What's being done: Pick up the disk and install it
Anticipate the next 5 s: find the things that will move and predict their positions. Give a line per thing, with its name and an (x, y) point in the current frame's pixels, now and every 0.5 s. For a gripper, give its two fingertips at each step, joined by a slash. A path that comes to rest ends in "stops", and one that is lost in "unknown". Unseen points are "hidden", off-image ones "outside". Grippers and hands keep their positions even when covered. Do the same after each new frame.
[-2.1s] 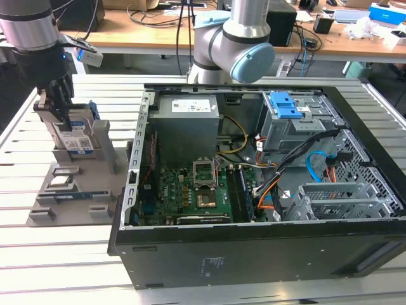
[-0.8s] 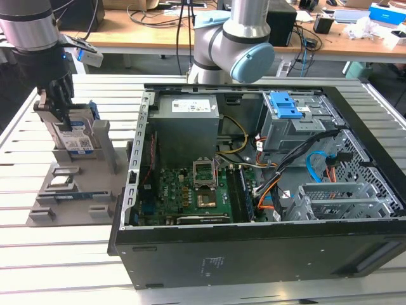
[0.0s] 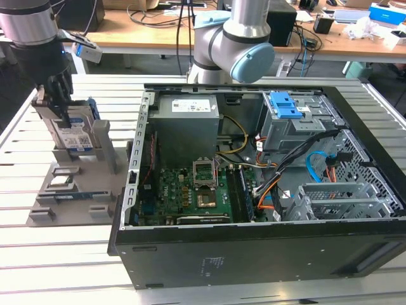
hard disk in blue caddy: (72, 128) (71, 125) (69, 120) (67, 114) (65, 108) (63, 104) (62, 101) (60, 97) (59, 92) (57, 87) (55, 82)
gripper: (69, 119)/(65, 127) (67, 115)/(64, 123) (65, 109)/(62, 117) (63, 103)/(59, 111) (61, 98)/(57, 106) (59, 93)/(55, 101) (58, 88)/(53, 96) (56, 84)/(51, 91) (54, 78)/(49, 86) (52, 73)/(47, 80) (50, 68)/(45, 75)

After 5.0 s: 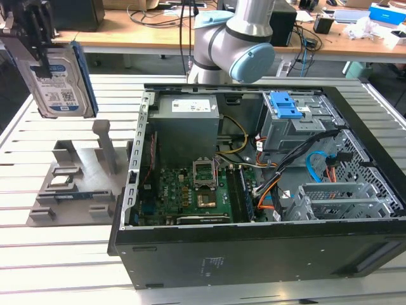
hard disk in blue caddy: (55, 82) (53, 77) (52, 71) (50, 66) (48, 60) (46, 55) (44, 49) (42, 43) (40, 38) (38, 33) (36, 27)
gripper: (50, 68)/(45, 75) (48, 62)/(43, 70) (46, 57)/(41, 64) (44, 50)/(38, 57) (42, 45)/(36, 52) (40, 38)/(34, 45) (37, 32)/(31, 39) (34, 25)/(28, 32) (32, 19)/(26, 26) (30, 13)/(23, 19) (28, 7)/(21, 13)

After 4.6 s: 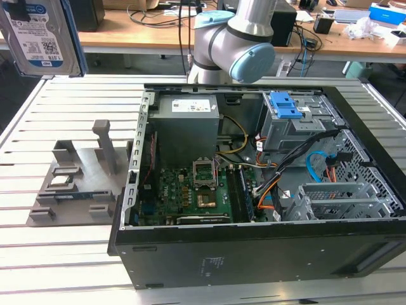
hard disk in blue caddy: (38, 32) (36, 25) (33, 19) (30, 11) (29, 6) (30, 4) (42, 4) (54, 4) (65, 4) (77, 4) (91, 4)
gripper: (30, 12)/(23, 18) (27, 6)/(20, 12) outside/(17, 3) outside outside outside outside outside outside outside outside

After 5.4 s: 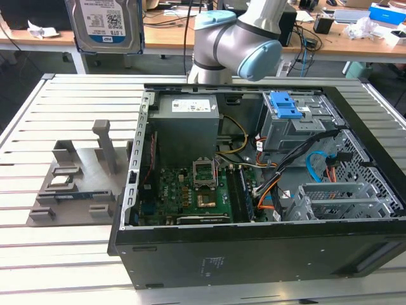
hard disk in blue caddy: (102, 4) (118, 4) (131, 5) (143, 5) (154, 5) (164, 5) (167, 5) (167, 6) (166, 8) (166, 10) (166, 12)

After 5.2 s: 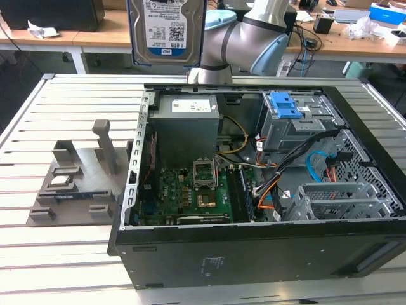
hard disk in blue caddy: (166, 13) (165, 15) (165, 17) (165, 20) (165, 21) (164, 23) (164, 26) (164, 28) (163, 31) (163, 33) (163, 36)
gripper: outside outside outside/(159, 3) outside/(159, 5) (160, 1)/(159, 8) (159, 3)/(158, 10) (159, 5)/(158, 12) (159, 7)/(158, 14) (158, 9)/(158, 17) (158, 13)/(157, 21) (158, 15)/(157, 23)

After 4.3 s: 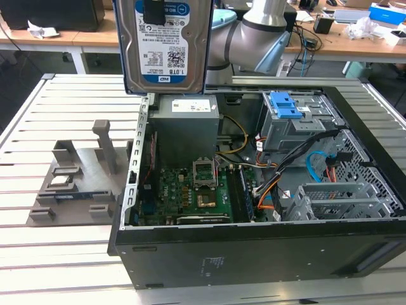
hard disk in blue caddy: (163, 32) (163, 35) (162, 37) (162, 39) (162, 44) (161, 48) (160, 54) (160, 62) (159, 67) (166, 70) (173, 71)
gripper: (158, 11)/(157, 19) (158, 14)/(157, 22) (158, 16)/(156, 25) (157, 19)/(156, 28) (157, 23)/(155, 32) (156, 26)/(155, 37) (155, 32)/(154, 43) (154, 38)/(153, 50) (154, 44)/(152, 57) (159, 46)/(158, 59) (171, 48)/(170, 61)

